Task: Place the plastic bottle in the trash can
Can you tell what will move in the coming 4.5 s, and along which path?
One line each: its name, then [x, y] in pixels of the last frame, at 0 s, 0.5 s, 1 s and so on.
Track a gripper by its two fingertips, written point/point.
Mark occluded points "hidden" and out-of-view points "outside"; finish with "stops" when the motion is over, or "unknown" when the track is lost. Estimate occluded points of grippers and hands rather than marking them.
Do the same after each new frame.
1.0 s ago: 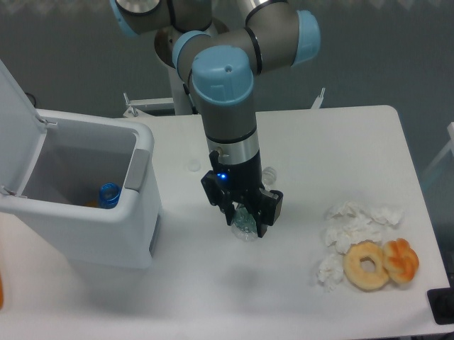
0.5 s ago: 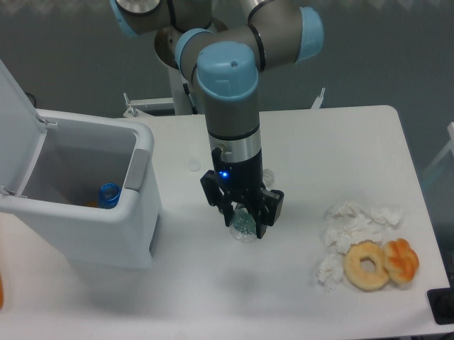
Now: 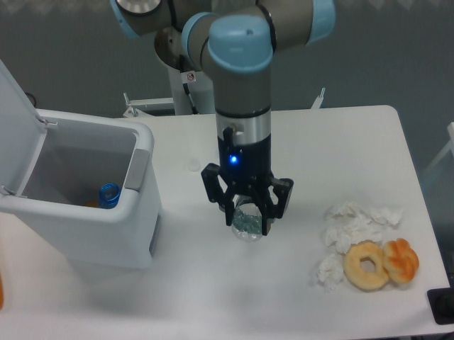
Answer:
clear plastic bottle: [248, 210] [250, 195] [227, 186] [201, 174] [175, 163] [125, 160] [98, 168] [92, 185] [87, 199] [87, 199]
gripper: [267, 234]/[233, 225] [276, 212]/[236, 206] [256, 205]/[212, 197] [225, 192]/[181, 180] [205, 182]/[160, 169] [144, 185]/[101, 167] [98, 184]/[58, 163] [81, 184]/[41, 160] [81, 186]/[44, 161] [123, 188]/[68, 154]

